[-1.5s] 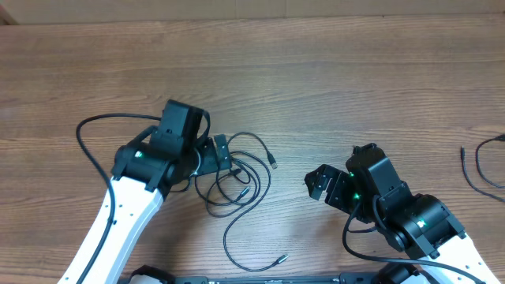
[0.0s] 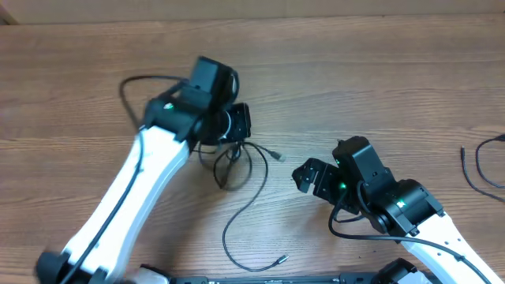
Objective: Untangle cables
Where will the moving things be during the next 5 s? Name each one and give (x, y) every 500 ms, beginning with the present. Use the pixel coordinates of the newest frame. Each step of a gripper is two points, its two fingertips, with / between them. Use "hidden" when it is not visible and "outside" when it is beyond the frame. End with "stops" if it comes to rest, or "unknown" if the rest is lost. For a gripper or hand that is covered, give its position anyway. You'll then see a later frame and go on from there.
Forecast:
short black USB cable: (240, 160) (227, 156) (213, 152) (204, 148) (203, 144) (213, 141) (225, 139) (234, 139) (235, 141) (248, 141) (314, 135)
long black cable with silver plugs: (241, 199) (232, 198) (223, 197) (217, 198) (216, 200) stops
robot's left gripper: (246, 128)/(246, 128) (239, 115)/(239, 115) (219, 109)/(220, 109) (196, 96)/(196, 96) (211, 78)/(211, 78) (226, 85)/(227, 85) (253, 95)/(253, 95) (277, 103)/(277, 103) (257, 94)/(257, 94) (197, 115)/(233, 94) (214, 129)/(252, 112)
robot's right gripper: (298, 176)/(332, 190) (274, 181)/(307, 187) (245, 203)/(277, 193) (239, 204)/(266, 183) (215, 203)/(237, 172) (207, 163)/(237, 132) (195, 149)/(225, 120) (204, 134)/(219, 121) (234, 152)/(234, 152) (262, 181)/(262, 181) (323, 167)/(323, 167)

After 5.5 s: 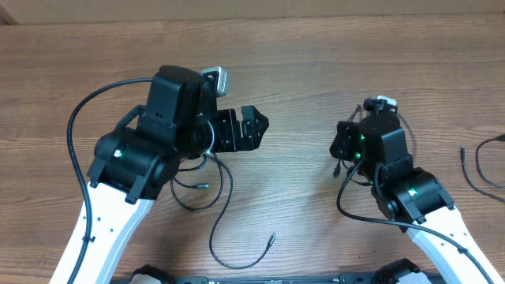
short black USB cable: (373, 139) (333, 125) (411, 61) (436, 43) (426, 55) (415, 67) stops
robot's right gripper: (343, 125)/(343, 125) (367, 104)/(367, 104) (476, 30)/(476, 30) (434, 36)/(459, 60) (414, 49)/(443, 74) (345, 105)/(379, 126) (365, 137)/(401, 161) (363, 146)/(400, 170) (363, 153)/(400, 178) (364, 164)/(403, 188) (373, 191)/(413, 211)

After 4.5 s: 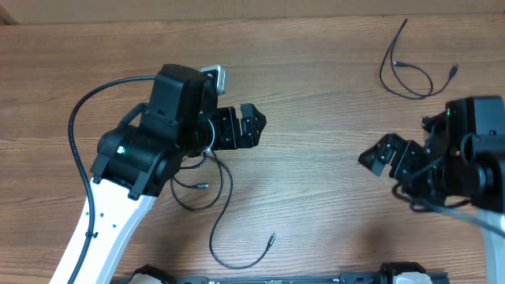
robot's left gripper: (222, 124)/(263, 120) (222, 124)/(263, 120) (222, 124)/(263, 120) (222, 124)/(263, 120) (222, 124)/(263, 120) (222, 124)/(263, 120) (222, 124)/(263, 120) (222, 122)/(263, 118) (200, 133)/(242, 131) (152, 153)/(194, 140) (131, 159)/(174, 145)
robot's right gripper: (364, 164)/(403, 188) (373, 191)/(413, 211) (372, 193)/(412, 213) (363, 157)/(398, 173) (359, 148)/(394, 163) (343, 148)/(375, 166) (328, 129)/(356, 147) (324, 134)/(350, 154) (322, 150)/(348, 170) (297, 152)/(325, 166) (280, 156)/(312, 166)

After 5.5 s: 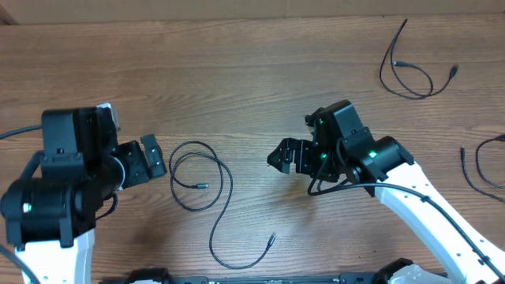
long black cable with silver plugs: (214, 200) (214, 200) (214, 200) (214, 197) (216, 190) (218, 183) (222, 164) (229, 144) (232, 140) stops
robot's left gripper: (112, 167)/(159, 152) (137, 157)/(178, 140) (161, 162)/(191, 136) (181, 164)/(208, 141) (204, 165)/(224, 150) (222, 161)/(222, 161) (241, 112)/(241, 112) (249, 106)/(252, 105) (212, 113)/(247, 104) (165, 92)/(207, 76) (114, 108)/(167, 89)
robot's right gripper: (272, 161)/(305, 167) (271, 162)/(303, 167) (270, 160)/(302, 165) (270, 160)/(302, 165) (270, 160)/(302, 165) (270, 161)/(303, 167) (270, 161)/(303, 166) (270, 161)/(303, 167) (271, 160)/(304, 166) (265, 133)/(298, 138) (260, 125)/(293, 126)

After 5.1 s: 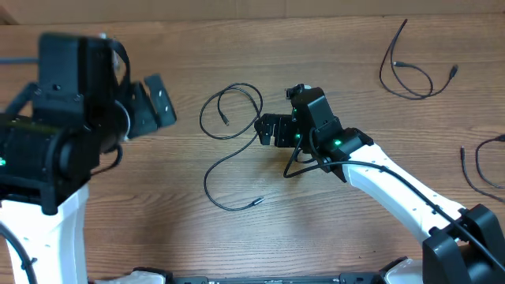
long black cable with silver plugs: (232, 140) (232, 140) (232, 140) (232, 140) (232, 140) (232, 140) (252, 142) (276, 145) (335, 149) (394, 154) (399, 154)
robot's left gripper: (111, 124)/(163, 104) (121, 165)/(167, 145) (116, 164)/(163, 144) stops
robot's right gripper: (260, 124)/(294, 125) (263, 123)/(298, 122) (263, 126)/(297, 122) (263, 126)/(296, 119) (246, 123)/(278, 111) (252, 115)/(279, 109) (269, 114)/(269, 114) (300, 127)/(300, 127) (391, 148)/(391, 148) (443, 163)/(450, 170) (430, 128)/(461, 162)

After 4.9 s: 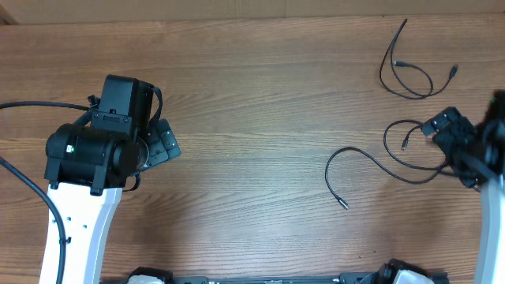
robot's right gripper: (430, 127)/(459, 162) (410, 162)/(450, 181) (403, 169)/(434, 193) (397, 171)/(427, 196) (397, 172)/(427, 196) (395, 172)/(425, 197) (372, 163)/(403, 173) (365, 164)/(395, 166) (364, 162)/(396, 156) (363, 164)/(396, 156) (361, 160)/(394, 150)

